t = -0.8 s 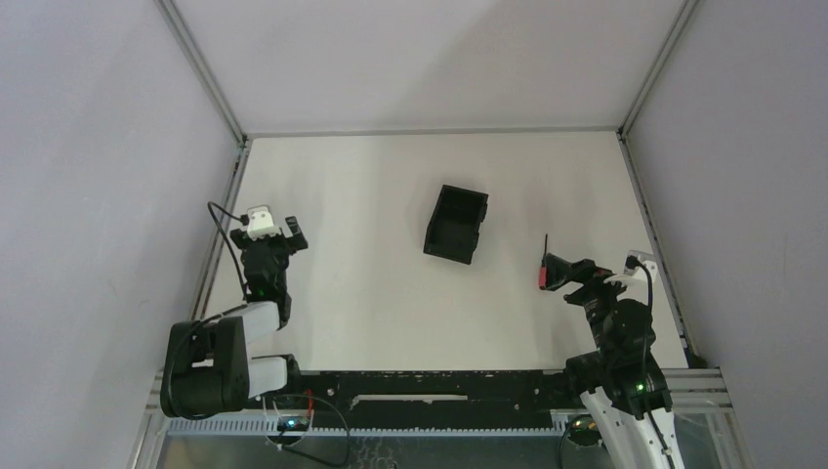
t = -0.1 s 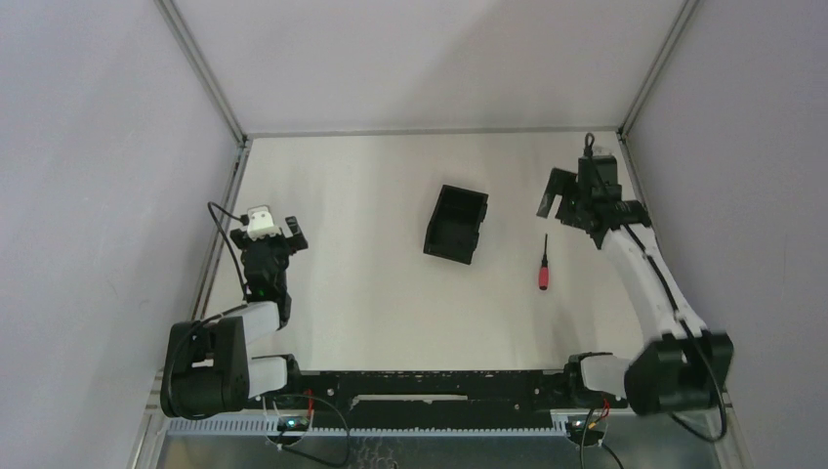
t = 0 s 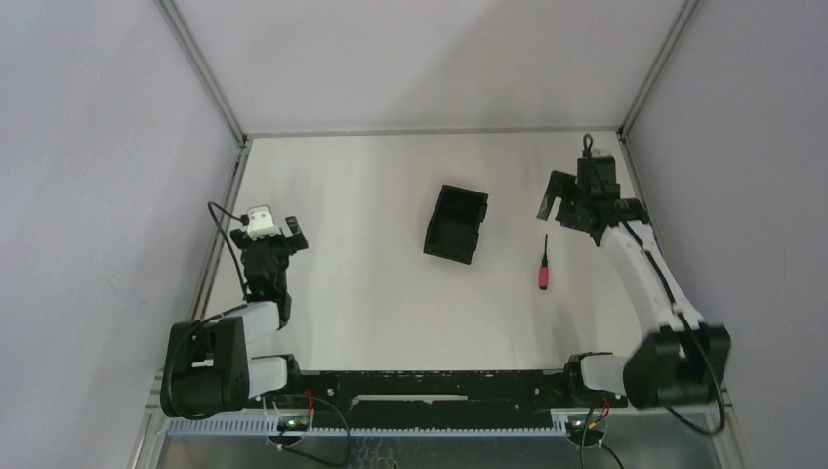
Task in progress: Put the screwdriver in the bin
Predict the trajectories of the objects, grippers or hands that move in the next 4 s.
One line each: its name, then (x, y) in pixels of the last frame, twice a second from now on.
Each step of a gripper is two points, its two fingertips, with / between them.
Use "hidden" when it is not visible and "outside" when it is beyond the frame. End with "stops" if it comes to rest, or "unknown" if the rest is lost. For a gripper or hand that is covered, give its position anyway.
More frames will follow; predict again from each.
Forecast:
red-handled screwdriver: (543, 264) (548, 244) (553, 225) (535, 210) (463, 205) (453, 223) (455, 231) stops
right gripper: (541, 218)/(572, 228) (545, 219)/(565, 225) (549, 221)/(559, 222) (530, 212)/(539, 212) (459, 208)/(468, 207) (450, 224)/(458, 222) (448, 230)/(465, 227) (466, 225)/(472, 214) (481, 223)/(477, 207)

